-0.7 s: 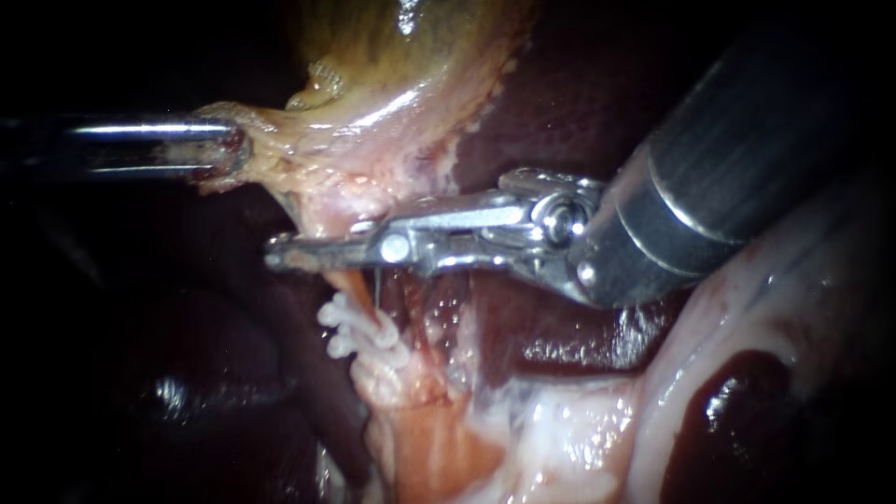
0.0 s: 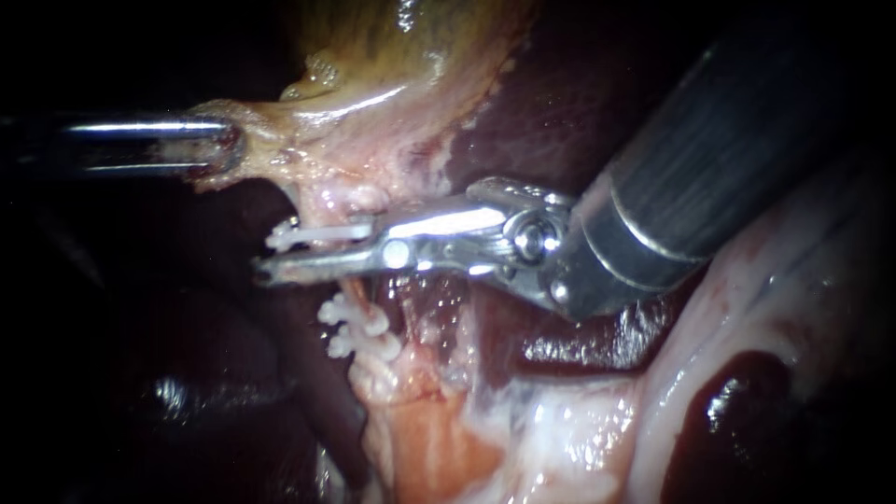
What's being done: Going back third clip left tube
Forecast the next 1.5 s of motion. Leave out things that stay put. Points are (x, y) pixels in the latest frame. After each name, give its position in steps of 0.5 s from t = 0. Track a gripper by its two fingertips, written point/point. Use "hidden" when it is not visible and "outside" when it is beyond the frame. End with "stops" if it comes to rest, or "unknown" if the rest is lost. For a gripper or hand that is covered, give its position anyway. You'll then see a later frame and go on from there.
white surgical clip: (319, 234) (326, 220) (323, 225) (340, 229)
left gripper: (244, 134)/(239, 160) (244, 133)/(239, 158) (242, 134)/(238, 160) (266, 136)/(261, 161)
right gripper: (273, 245)/(256, 272) (357, 200)/(323, 276) (494, 244)/(496, 333) (527, 248)/(533, 336)

